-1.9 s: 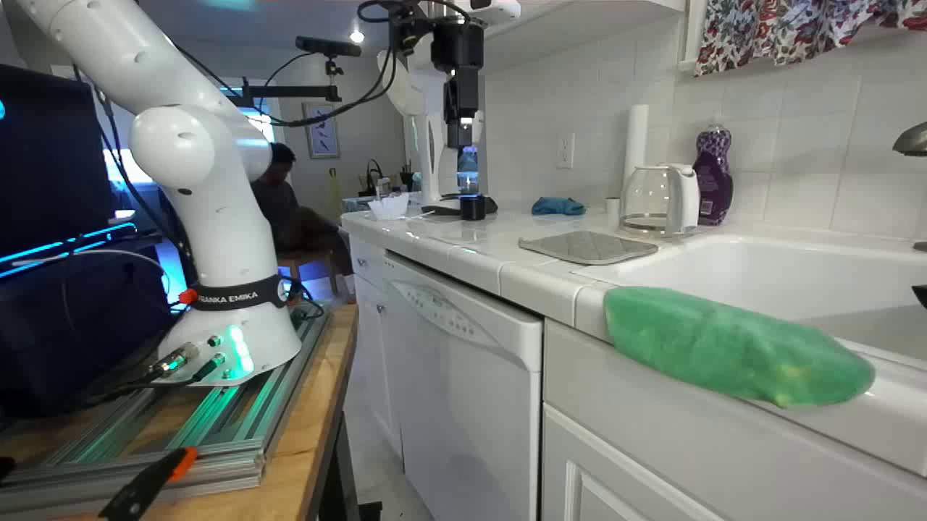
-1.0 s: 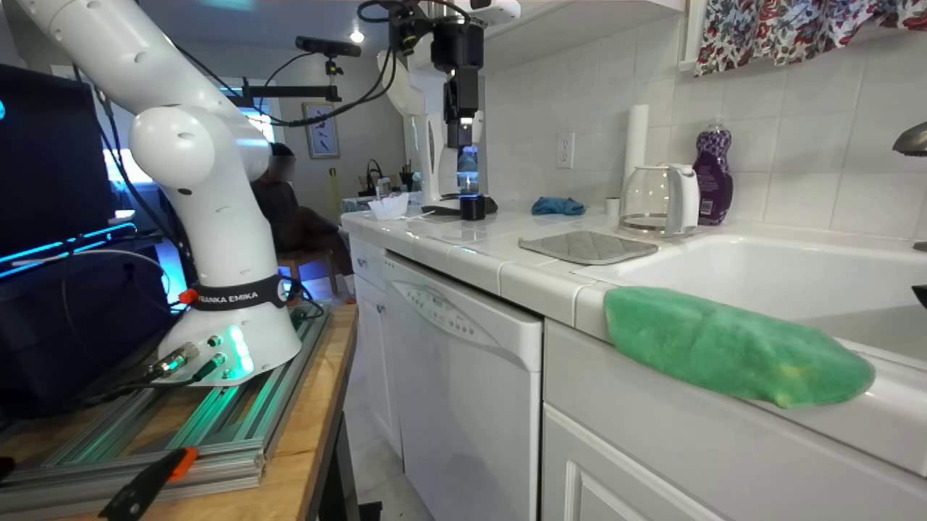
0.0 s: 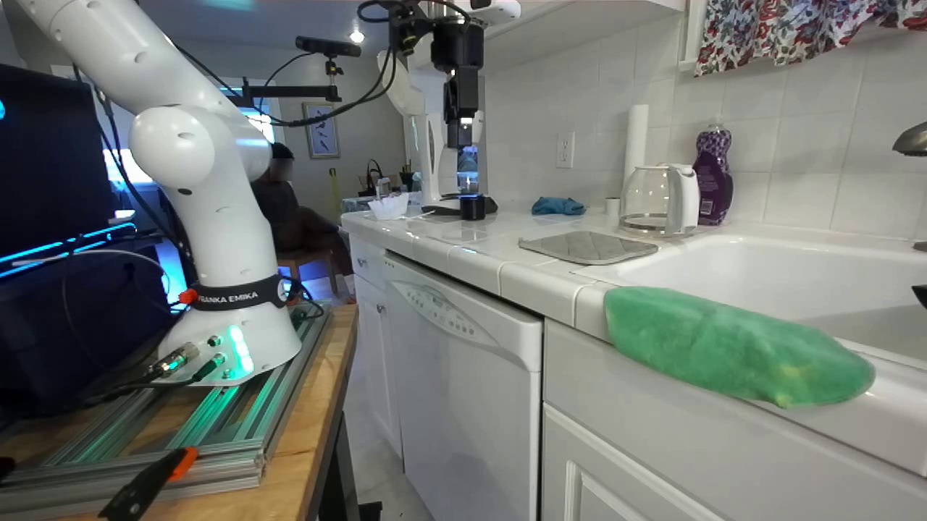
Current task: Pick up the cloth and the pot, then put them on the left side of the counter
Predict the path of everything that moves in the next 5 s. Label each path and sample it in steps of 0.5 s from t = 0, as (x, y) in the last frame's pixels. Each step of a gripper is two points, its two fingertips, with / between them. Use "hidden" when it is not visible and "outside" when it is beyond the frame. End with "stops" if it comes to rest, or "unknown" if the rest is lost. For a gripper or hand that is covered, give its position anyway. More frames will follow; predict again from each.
gripper: (465, 146)/(456, 148) (468, 144)/(459, 146) (497, 140)/(495, 139) (546, 172)/(556, 167) (567, 219)/(580, 208) (572, 226)/(581, 215) (586, 244)/(575, 233) (611, 279)/(591, 263) (643, 288)/(615, 272) (651, 292)/(623, 277) (641, 303)/(627, 294)

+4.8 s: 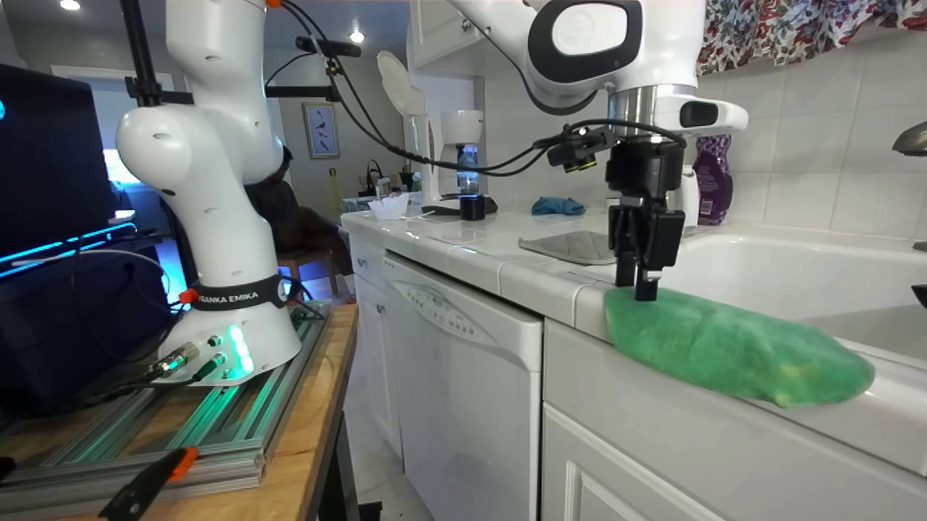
green cloth: (731, 346) (716, 339) (700, 331) (597, 241) (578, 224) (576, 220) (569, 211) (550, 211) (541, 216) (540, 225) (540, 227)
gripper: (646, 300)/(625, 287) (638, 300)/(633, 297) (631, 277)/(630, 276) (583, 184)/(582, 184) (576, 178)/(575, 178) (581, 169)/(580, 169) (561, 175)/(559, 175) (541, 177)/(539, 177) (520, 181)/(519, 181) (541, 210)/(540, 210) (551, 231)/(549, 231)

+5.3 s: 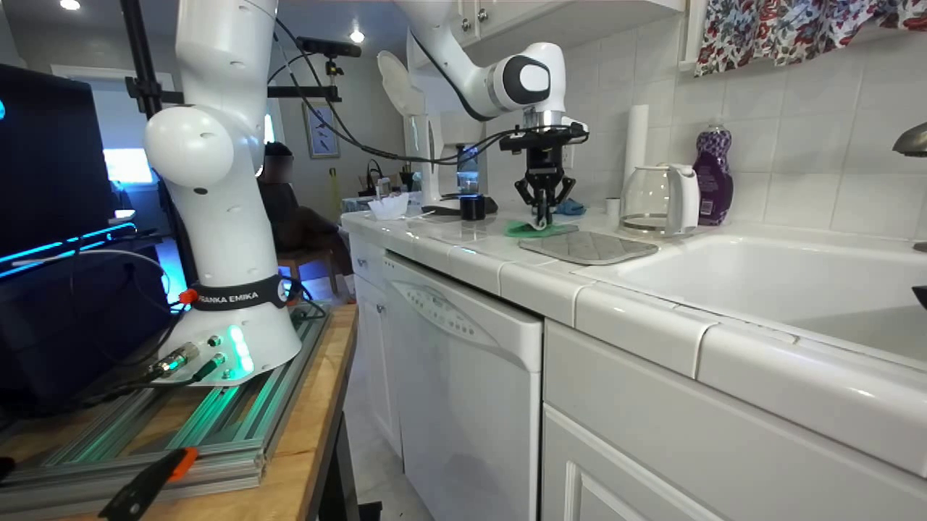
gripper: (549, 223)/(542, 223) (574, 207)/(548, 208) (609, 191)/(573, 194) (644, 170)/(613, 175) (656, 172)/(634, 176) (769, 168)/(756, 172) (840, 188)/(836, 190) (857, 196)/(880, 192) outside outside outside

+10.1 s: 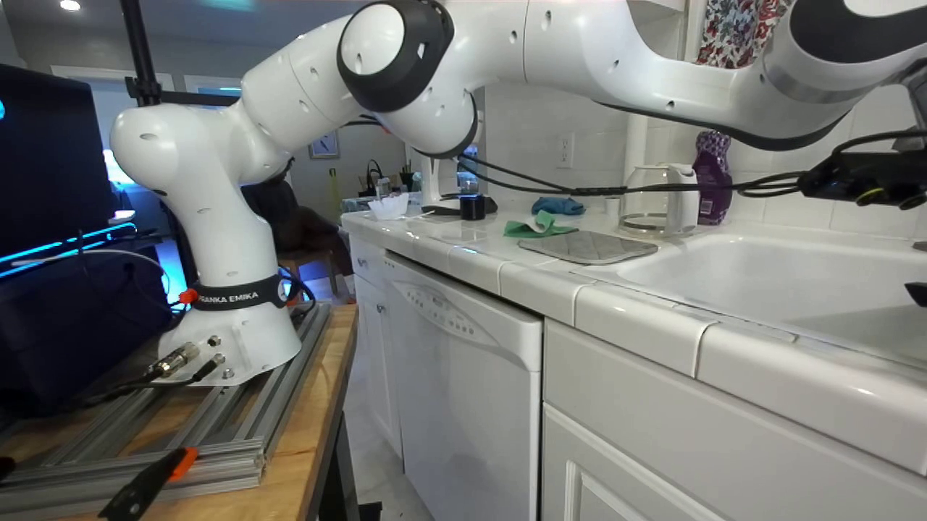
metal pot with lid and black handle: (918, 294) (919, 292) (919, 291) (920, 289) hidden hidden hidden hidden hidden (917, 238) (910, 259)
gripper: outside outside outside outside outside outside outside outside outside (868, 235)/(893, 232) (855, 248)/(884, 244)

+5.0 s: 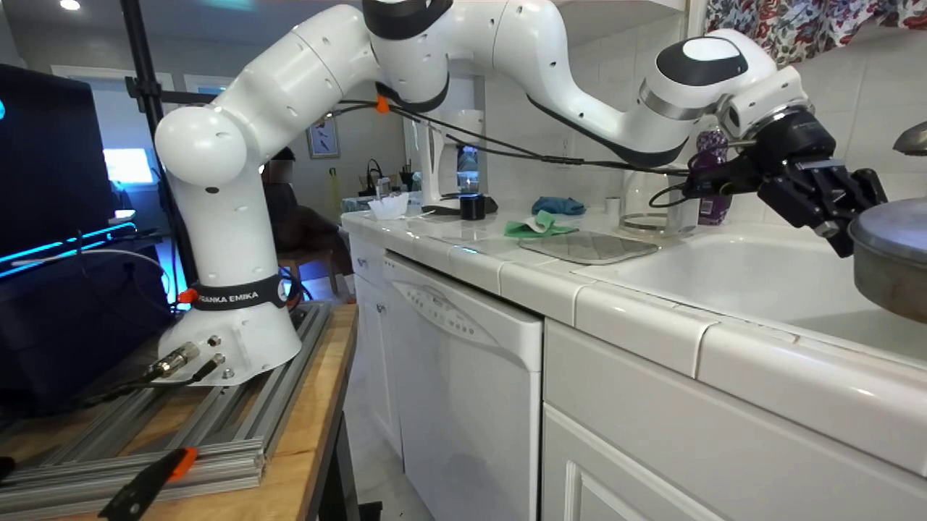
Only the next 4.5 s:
metal pot with lid and black handle: (910, 259) (897, 264) (875, 220) (847, 212) (815, 228) (785, 237) (765, 233) (721, 210) (680, 208) (672, 207)
gripper: (855, 248)/(884, 244) (820, 255)/(842, 253) (783, 215)/(799, 216) (756, 214)/(770, 216) (723, 232)/(736, 236) (700, 235)/(714, 239) (687, 237)/(699, 240) (657, 215)/(668, 219) (624, 221)/(638, 221) (625, 220)/(637, 218)

